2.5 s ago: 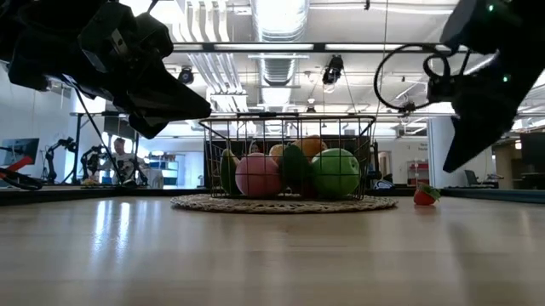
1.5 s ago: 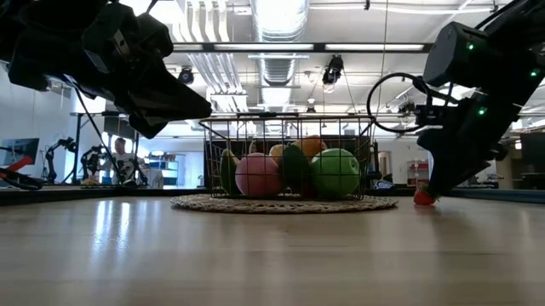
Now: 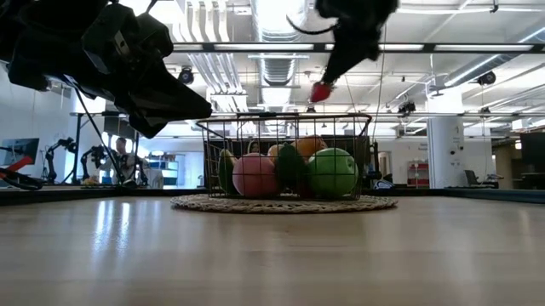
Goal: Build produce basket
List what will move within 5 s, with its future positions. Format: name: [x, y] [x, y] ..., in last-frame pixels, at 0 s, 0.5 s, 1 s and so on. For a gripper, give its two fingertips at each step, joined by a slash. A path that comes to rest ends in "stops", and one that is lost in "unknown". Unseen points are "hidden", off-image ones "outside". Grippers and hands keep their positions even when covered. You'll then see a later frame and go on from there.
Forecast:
red strawberry: [322, 91] [316, 112] [311, 133] [307, 150] stops
robot's left gripper: [210, 112]/[210, 109] [210, 112]/[209, 109] [210, 112]/[210, 109] [210, 112]/[209, 109] [209, 112]/[209, 109] [210, 112]/[210, 108] [217, 99]/[218, 95] [218, 98]/[218, 95] [203, 81]/[203, 77] [174, 77]/[174, 76] [170, 94]/[170, 94]
robot's right gripper: [328, 78]/[328, 78] [304, 127]/[304, 127] [307, 143]/[307, 143] [310, 115]/[313, 116] [375, 88]/[374, 90] [445, 72]/[439, 76] [428, 74]/[428, 74] [436, 77]/[436, 77] [455, 71]/[455, 71] [454, 73]/[454, 73] [439, 85]/[439, 85]

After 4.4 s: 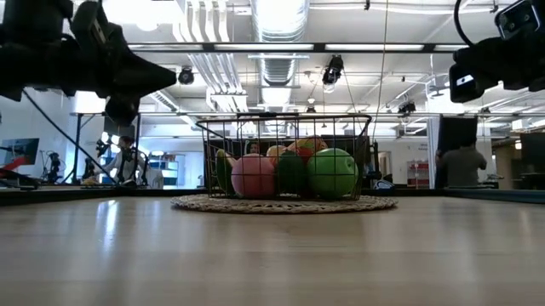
robot's left gripper: [176, 76]/[176, 74] [171, 94]/[171, 94] [162, 69]/[162, 69] [142, 42]/[142, 42] [146, 93]/[146, 93] [144, 100]/[144, 100] [145, 108]/[145, 108] [145, 114]/[145, 114] stops
robot's right gripper: [458, 69]/[458, 69] [439, 85]/[439, 85] stops

